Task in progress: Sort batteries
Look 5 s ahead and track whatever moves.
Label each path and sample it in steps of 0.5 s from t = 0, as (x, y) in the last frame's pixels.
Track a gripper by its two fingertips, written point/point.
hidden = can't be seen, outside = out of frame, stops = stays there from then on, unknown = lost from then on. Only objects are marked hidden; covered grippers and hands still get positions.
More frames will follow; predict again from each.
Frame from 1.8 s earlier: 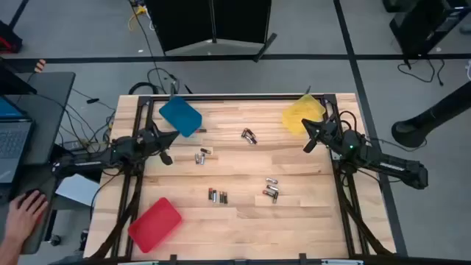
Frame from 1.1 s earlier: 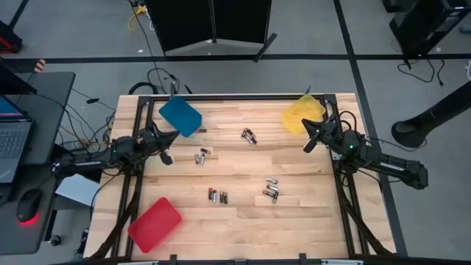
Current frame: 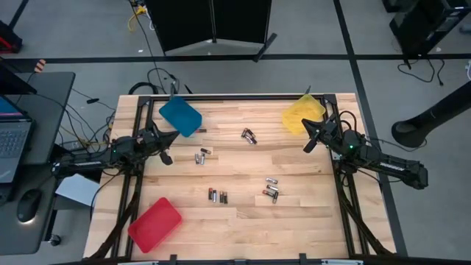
robot's left gripper: (180, 132)/(180, 133) (180, 132)/(180, 133) (178, 130)/(179, 131) (186, 144)/(186, 145) (190, 142)/(190, 142) (192, 143)/(192, 144) (198, 150)/(198, 151) (200, 151)/(200, 152) (213, 154)/(213, 155) (215, 165)/(215, 166) (206, 162)/(206, 162)

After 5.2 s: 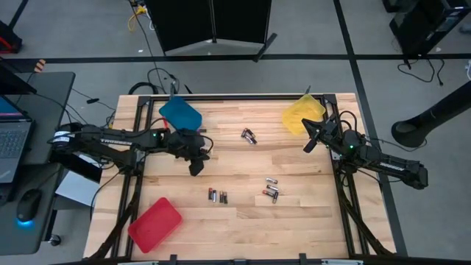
robot's left gripper: (209, 159)/(210, 159) (201, 172)/(201, 172) (192, 159)/(194, 161) (193, 157)/(199, 159) (194, 155)/(200, 157) (192, 158)/(195, 160) (194, 162)/(195, 163) (186, 192)/(187, 193) (160, 219)/(161, 221) (161, 221)/(163, 223) (163, 224)/(164, 226)

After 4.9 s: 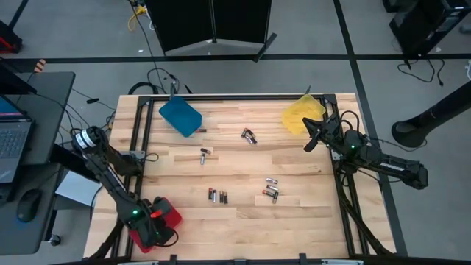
robot's left gripper: (162, 224)/(163, 226) (160, 224)/(165, 229) (167, 206)/(168, 208) (200, 195)/(200, 195) (218, 180)/(218, 180) (220, 164)/(220, 164) (220, 161)/(220, 162) stops
robot's right gripper: (303, 119)/(304, 118) (303, 119)/(304, 118) (303, 119)/(304, 118) (303, 119)/(304, 118) (305, 117)/(305, 116) (303, 118)/(304, 118) (291, 128)/(291, 127) (274, 133)/(275, 132) (268, 160)/(269, 159) (267, 189)/(269, 185) (267, 202)/(270, 194)

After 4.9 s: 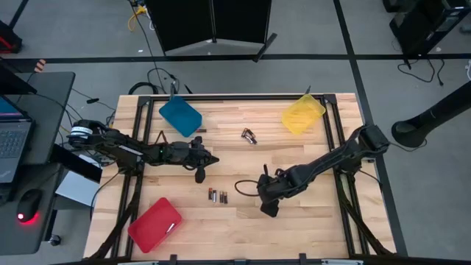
robot's left gripper: (219, 160)/(219, 161) (219, 160)/(219, 161) (219, 160)/(219, 161) (219, 161)/(219, 161) (219, 160)/(219, 160) (219, 157)/(219, 158) (219, 154)/(220, 155) (219, 152)/(219, 152) (218, 149)/(218, 149) (218, 152)/(218, 153) (222, 149)/(222, 150)
robot's right gripper: (266, 201)/(269, 194) (269, 202)/(272, 194) (268, 199)/(270, 190) (268, 202)/(271, 193) (263, 202)/(263, 200) (265, 158)/(266, 156) (294, 113)/(296, 111) (299, 117)/(301, 116) (300, 119)/(303, 116) (300, 117)/(304, 113) (285, 115)/(286, 115)

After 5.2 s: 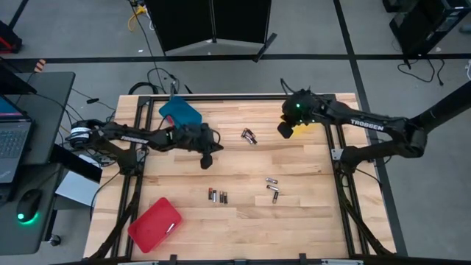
robot's left gripper: (224, 148)/(224, 148) (225, 147)/(225, 148) (222, 149)/(222, 150) (221, 158)/(221, 159) (213, 151)/(213, 153) (213, 148)/(212, 155) (210, 150)/(210, 156) (209, 148)/(209, 154) (212, 146)/(212, 148) (198, 116)/(199, 118) (187, 112)/(188, 113)
robot's right gripper: (280, 118)/(281, 118) (269, 124)/(269, 124) (260, 129)/(260, 129) (249, 138)/(249, 138) stops

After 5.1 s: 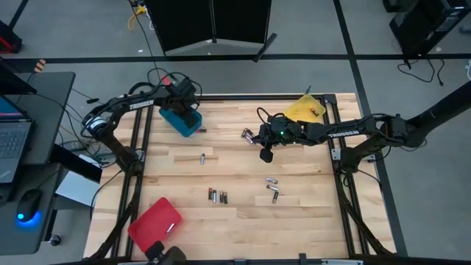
silver battery: (272, 180) (272, 180) (272, 180) (272, 180) (272, 180) hidden hidden hidden hidden (233, 144) (233, 144)
robot's left gripper: (187, 114)/(188, 115) (188, 117)/(189, 118) (186, 113)/(189, 118) (198, 124)/(200, 127) (206, 138)/(207, 140) (206, 138)/(207, 141) (206, 139)/(207, 141) (212, 138)/(212, 141) (219, 139)/(218, 142) (232, 138)/(231, 146) (235, 140)/(234, 147)
robot's right gripper: (252, 140)/(252, 140) (252, 140)/(252, 140) (252, 140)/(252, 137) (264, 168)/(264, 163) (272, 180)/(274, 175) (276, 186)/(277, 181) (275, 179)/(276, 175) (260, 171)/(261, 169) (234, 148)/(234, 145) stops

